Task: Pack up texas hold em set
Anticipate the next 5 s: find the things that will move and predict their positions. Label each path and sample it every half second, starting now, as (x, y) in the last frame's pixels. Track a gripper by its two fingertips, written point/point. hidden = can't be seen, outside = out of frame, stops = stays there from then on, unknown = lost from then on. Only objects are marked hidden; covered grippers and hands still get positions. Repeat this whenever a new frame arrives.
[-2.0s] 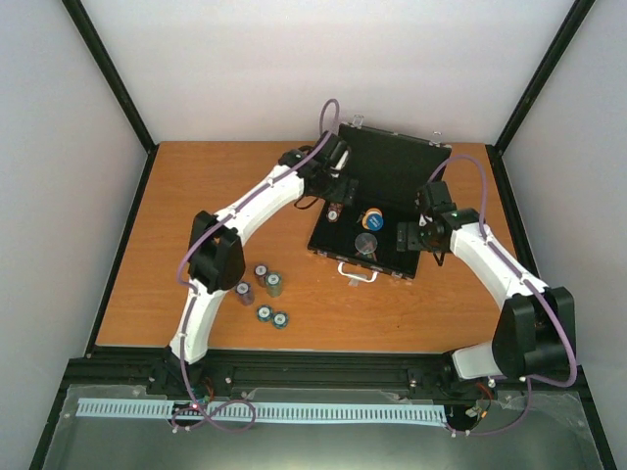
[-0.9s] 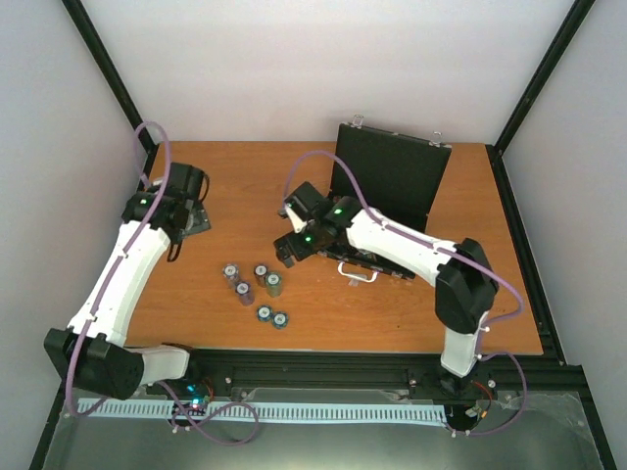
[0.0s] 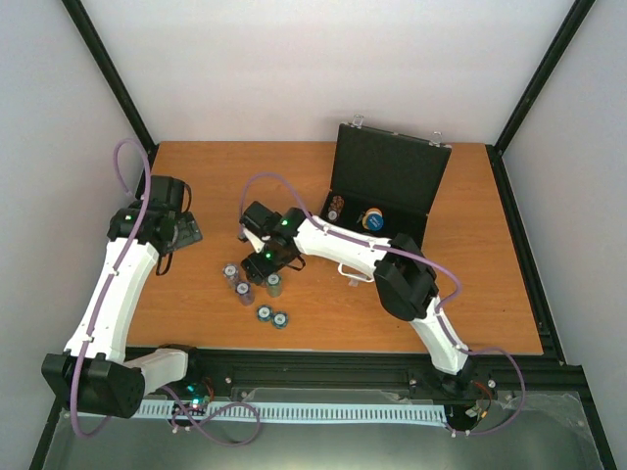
robot's left gripper: (146, 248)/(186, 233) (146, 248)/(186, 232) (149, 248)/(189, 232) (151, 246)/(191, 231) (155, 246)/(193, 231) (156, 246)/(194, 232) (157, 246)/(195, 233) (157, 245)/(196, 232) stops
robot's right gripper: (249, 280)/(271, 265) (254, 281)/(270, 269) (256, 275)/(267, 267) (270, 259)/(280, 249) (297, 228)/(307, 218) (312, 228)/(322, 218) (316, 234)/(325, 225) (318, 242)/(332, 229) (306, 237)/(328, 220) (313, 240)/(337, 224) (318, 248)/(342, 232)

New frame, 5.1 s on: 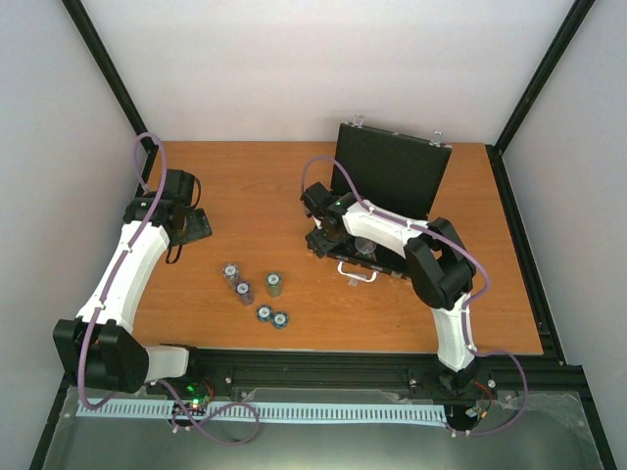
robot's left gripper: (159, 242)/(198, 229) (159, 242)/(197, 229) (160, 243)/(198, 230) (172, 245)/(208, 231) (178, 243)/(213, 230) (179, 242)/(214, 229) (179, 242)/(214, 229) (179, 242)/(214, 228) (181, 241)/(216, 228) (182, 247)/(217, 233) (183, 249)/(218, 236)
robot's right gripper: (319, 248)/(342, 232) (315, 237)/(339, 224) (317, 226)/(341, 215) (318, 226)/(341, 215) (318, 229)/(341, 218) (329, 224)/(353, 213) (333, 219)/(358, 207) (323, 209)/(353, 196) (331, 198)/(364, 187) (329, 222)/(358, 209) (327, 217)/(355, 205)

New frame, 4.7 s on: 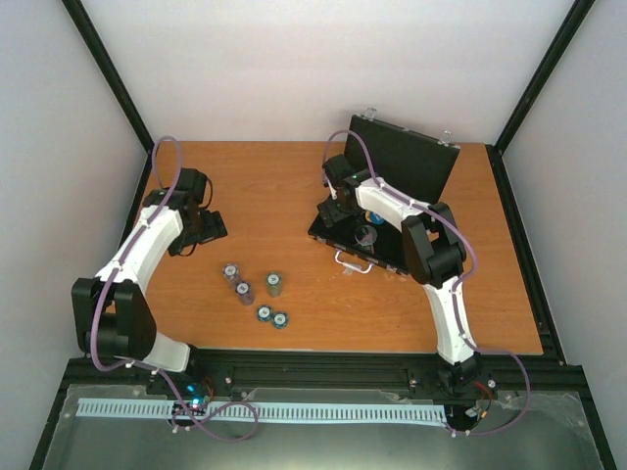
robot's right gripper: (328, 219)/(356, 206) (329, 214)/(357, 202) (326, 214)/(355, 201) (329, 208)/(360, 196) (289, 264)/(313, 244) (266, 283)/(287, 266) (267, 290)/(283, 276) (274, 282)/(284, 273) (318, 224)/(330, 215) (345, 213)/(354, 204) (347, 201)/(356, 192)

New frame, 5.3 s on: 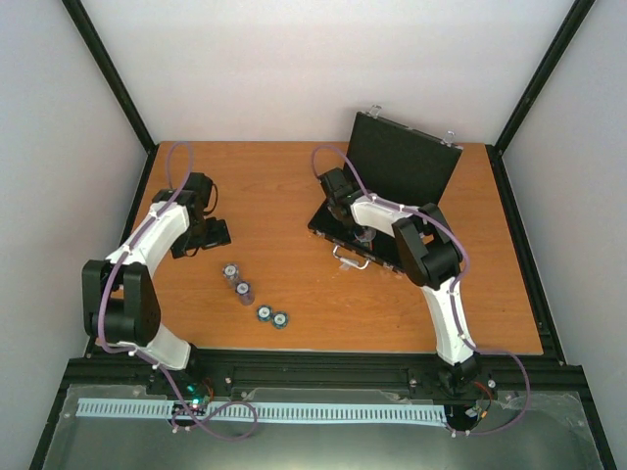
robot's left gripper: (186, 253)/(221, 243) (186, 249)/(221, 240) (189, 243)/(225, 234) (244, 237)/(278, 242) (270, 289)/(300, 303) (264, 308)/(290, 322) (257, 306)/(284, 316) (257, 305)/(286, 307) (252, 316)/(279, 308) (258, 314)/(283, 302) (256, 315)/(280, 302)
robot's right gripper: (348, 203)/(362, 190) (337, 207)/(357, 191) (340, 195)/(367, 181) (353, 221)/(382, 208) (351, 229)/(379, 216) (349, 236)/(376, 223) (349, 237)/(375, 224) (349, 239)/(376, 227) (346, 242)/(373, 231) stops

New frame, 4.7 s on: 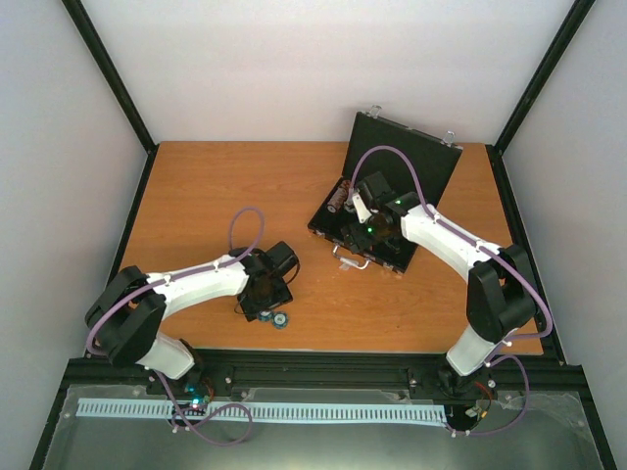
blue chip stack: (265, 313) (265, 313) (265, 313) (265, 313) (265, 313) (269, 300) (271, 289) hidden (309, 227) (315, 222) (315, 219)
robot's left gripper: (258, 313)/(283, 301) (252, 315)/(276, 301) (253, 321)/(278, 308) (256, 318)/(279, 305) (259, 317)/(274, 309) (258, 315)/(271, 308) (265, 287)/(278, 280) (281, 253)/(293, 244) (303, 230)/(315, 220) (311, 221)/(322, 210) (311, 219)/(322, 208)
robot's right gripper: (346, 244)/(372, 233) (345, 245)/(371, 234) (345, 245)/(370, 235) (345, 247)/(370, 236) (345, 249)/(369, 238) (345, 249)/(369, 239) (346, 249)/(371, 239) (343, 237)/(369, 235) (339, 230)/(361, 230) (319, 229)/(340, 228) (312, 217)/(332, 218)

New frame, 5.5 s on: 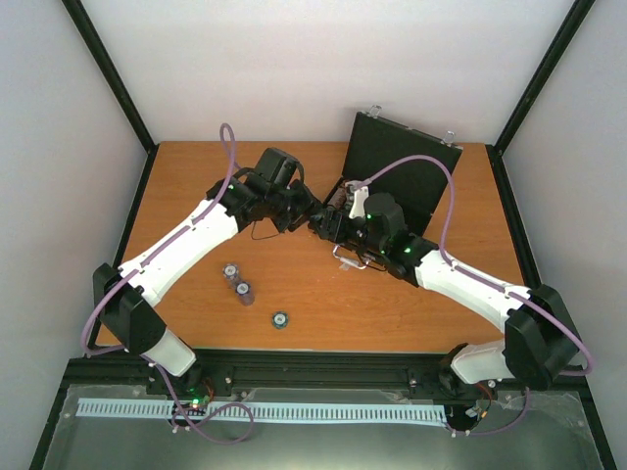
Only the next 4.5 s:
robot's left gripper: (310, 217)/(321, 206) (311, 215)/(322, 205) (315, 215)/(325, 203) (316, 213)/(326, 201) (307, 218)/(326, 197) (285, 225)/(315, 201) (263, 248)/(294, 225) (250, 258)/(281, 237) stops
robot's right gripper: (308, 214)/(327, 215) (308, 213)/(326, 214) (309, 211)/(327, 211) (308, 208)/(318, 208) (312, 205)/(316, 205) (326, 209)/(331, 207) (332, 214)/(336, 211) (339, 216)/(343, 213) (343, 218)/(347, 216) (342, 221)/(346, 219)

